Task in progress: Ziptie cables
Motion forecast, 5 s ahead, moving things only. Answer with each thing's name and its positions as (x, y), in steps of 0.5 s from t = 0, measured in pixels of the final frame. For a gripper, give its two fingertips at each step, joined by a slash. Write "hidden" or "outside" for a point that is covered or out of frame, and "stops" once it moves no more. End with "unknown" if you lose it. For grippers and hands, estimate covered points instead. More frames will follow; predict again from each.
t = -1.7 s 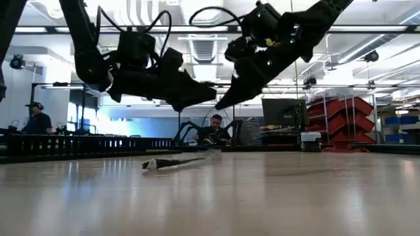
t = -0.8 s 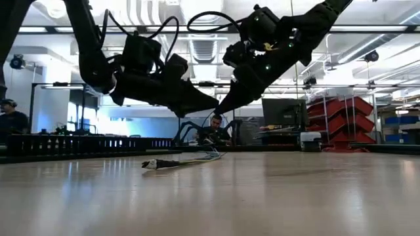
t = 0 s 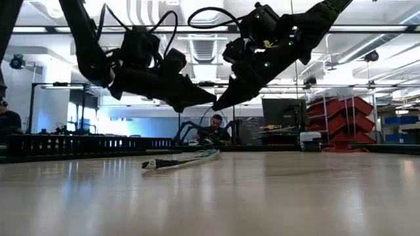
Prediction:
multicolored wire bundle with white connector: (194, 157) (196, 158) (196, 158) (196, 158) (196, 158) (196, 158) (196, 158) (196, 158) (198, 157) (205, 154) (211, 150)
black zip tie: (213, 125) (217, 127) (219, 128) (219, 128) (219, 128) (218, 129) (218, 129) (218, 129) (221, 121) stops
left gripper: (217, 96)/(215, 101) (204, 86)/(203, 89) (205, 98)/(203, 102) (219, 106)/(218, 110) (222, 108)/(221, 111) (223, 106)/(222, 110) (224, 104)/(222, 108) (223, 105)/(222, 109) (213, 90)/(211, 94) (188, 78)/(187, 83) (163, 65)/(162, 72)
right gripper: (211, 108)/(215, 111) (216, 113)/(219, 117) (218, 115)/(221, 119) (218, 115)/(221, 119) (219, 117)/(222, 121) (216, 117)/(220, 121) (214, 116)/(218, 120) (214, 115)/(218, 119) (218, 117)/(221, 121) (219, 120)/(223, 124) (220, 123)/(224, 127)

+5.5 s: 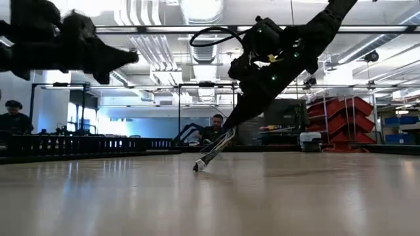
multicolored wire bundle with white connector: (217, 147) (217, 147) (217, 147) (217, 147) (220, 147) (223, 148) (224, 152) (225, 157) (225, 161) stops
black zip tie: (222, 117) (222, 117) (222, 112) (222, 107) (224, 106) (225, 107) (225, 109) (226, 111) (226, 109) (224, 101) (226, 95)
left gripper: (138, 53)/(138, 61) (154, 74)/(154, 81) (185, 93)/(185, 100) (215, 107)/(214, 113) (230, 115)/(229, 119) (233, 117)/(232, 121) (226, 111)/(224, 115) (214, 99)/(213, 103) (207, 94)/(206, 98) (206, 99)/(205, 103) (213, 120)/(211, 125)
right gripper: (222, 126)/(226, 130) (222, 126)/(226, 130) (222, 126)/(226, 130) (221, 126)/(225, 130) (222, 129)/(226, 132) (224, 130)/(227, 134) (223, 128)/(227, 132) (222, 123)/(226, 127) (223, 121)/(227, 125) (226, 121)/(229, 124) (226, 118)/(230, 122)

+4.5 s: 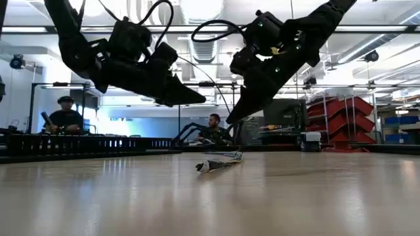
multicolored wire bundle with white connector: (225, 161) (227, 161) (229, 161) (229, 161) (229, 161) (228, 160) (211, 158) (196, 150) (199, 151) (199, 150) (199, 148)
black zip tie: (224, 101) (226, 95) (228, 94) (228, 101) (225, 107) (220, 100) (217, 94) (211, 94) (209, 94) (212, 92) (214, 90)
left gripper: (206, 98)/(205, 102) (213, 119)/(210, 124) (217, 135)/(213, 140) (217, 138)/(213, 144) (217, 138)/(213, 144) (216, 139)/(213, 144) (222, 134)/(217, 143) (226, 132)/(222, 138) (232, 137)/(229, 142) (232, 131)/(229, 139) (231, 129)/(228, 137)
right gripper: (226, 121)/(229, 125) (226, 118)/(230, 122) (226, 122)/(232, 125) (229, 136)/(236, 138) (234, 144)/(240, 147) (233, 142)/(238, 145) (231, 140)/(235, 143) (222, 129)/(226, 132) (218, 125)/(223, 129) (220, 124)/(224, 128) (221, 123)/(225, 127)

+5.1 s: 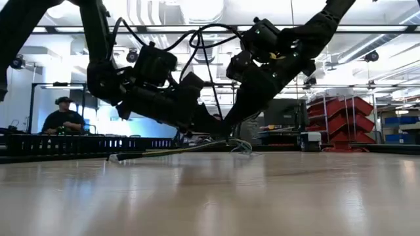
multicolored wire bundle with white connector: (199, 147) (189, 152) (185, 155) stops
black zip tie: (214, 90) (220, 91) (224, 93) (223, 95) (220, 96) (221, 95) (222, 95) (221, 95) (225, 92) (227, 90) (224, 92)
left gripper: (231, 128)/(228, 136) (227, 140)/(224, 146) (225, 146)/(222, 150) (224, 146)/(222, 151) (224, 146)/(222, 151) (224, 146)/(222, 151) (226, 144)/(219, 151) (220, 128)/(209, 136) (201, 95)/(195, 100) (180, 81)/(177, 85) (156, 100)/(154, 103)
right gripper: (220, 123)/(224, 127) (220, 89)/(224, 93) (228, 90)/(232, 93) (228, 115)/(233, 118) (214, 133)/(220, 137) (214, 125)/(218, 129) (223, 109)/(227, 113) (231, 116)/(236, 120) (224, 128)/(231, 132) (221, 140)/(229, 143) (223, 149)/(232, 151)

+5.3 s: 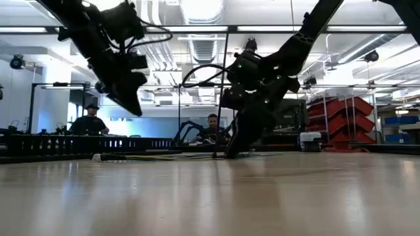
multicolored wire bundle with white connector: (184, 156) (186, 155) (186, 155) (201, 126) (230, 64) (246, 31) (241, 20) (214, 14) (195, 39) (211, 79) (228, 119)
black zip tie: (221, 94) (208, 107) (208, 107) (219, 81) (240, 18) (251, 8) (255, 5) hidden (191, 14) (196, 42) (201, 71)
black slotted wiring duct: (93, 145) (93, 145) (93, 145) (115, 143) (161, 135) (203, 134) (214, 142) stops
flat black duct cover: (92, 156) (92, 156) (92, 156) (105, 156) (120, 156) (136, 158) (140, 159) stops
left gripper: (142, 113)/(139, 117) (131, 130)/(119, 130) (131, 141)/(113, 137) (148, 142)/(139, 141) (188, 127)/(180, 130) (232, 128)/(222, 132) (234, 136)/(219, 139) (205, 103)/(199, 110) (136, 95)/(131, 102) (136, 93)/(132, 99) (135, 91)/(132, 97)
right gripper: (224, 154)/(232, 157) (223, 155)/(229, 157) (223, 154)/(229, 157) (234, 118)/(239, 121) (261, 50)/(266, 53) (267, 23)/(272, 27) (269, 11)/(274, 15) (249, 6)/(255, 10) (208, 31)/(213, 35) (225, 73)/(230, 76) (243, 115)/(247, 116)

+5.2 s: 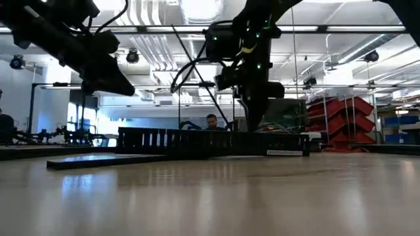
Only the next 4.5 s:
multicolored wire bundle with white connector: (234, 134) (234, 141) stops
black zip tie: (203, 82) (209, 86) (216, 92) (224, 98) (232, 102) (235, 96) (229, 95) (231, 112) (230, 116) (230, 115)
left gripper: (135, 90)/(132, 96) (136, 90)/(133, 96) (137, 90)/(133, 96) (137, 90)/(133, 96) (137, 90)/(133, 96) (137, 90)/(133, 96) (141, 90)/(137, 97) (154, 98)/(150, 105) (169, 109)/(165, 115) (180, 127)/(169, 134)
right gripper: (250, 132)/(254, 132) (253, 142)/(258, 142) (265, 141)/(270, 141) (278, 137)/(284, 137) (293, 135)/(299, 134) (304, 130)/(309, 129) (272, 93)/(276, 93) (255, 74)/(259, 77) (245, 70)/(249, 74) (243, 82)/(248, 86)

